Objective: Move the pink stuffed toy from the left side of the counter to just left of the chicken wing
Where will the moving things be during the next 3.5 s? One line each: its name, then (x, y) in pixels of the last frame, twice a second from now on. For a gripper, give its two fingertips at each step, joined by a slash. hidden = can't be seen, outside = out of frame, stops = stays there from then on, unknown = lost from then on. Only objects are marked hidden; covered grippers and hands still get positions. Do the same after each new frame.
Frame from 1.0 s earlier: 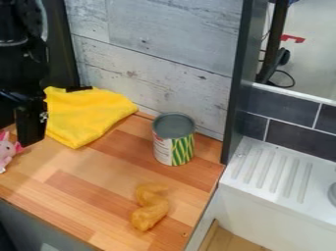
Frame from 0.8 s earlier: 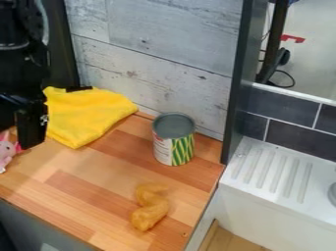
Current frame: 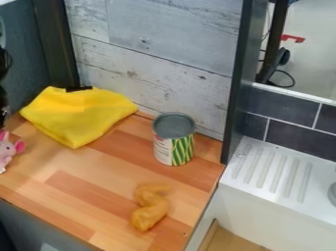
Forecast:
pink stuffed toy: (4, 154) (4, 154) hidden hidden (80, 149) (88, 157) (100, 171) (110, 182)
black robot gripper: outside (6, 150)/(0, 132) (8, 166)/(0, 148) (44, 159)/(31, 145) (81, 152)/(63, 142) (103, 159)/(81, 149) (116, 174)/(91, 164) (127, 187)/(99, 175)

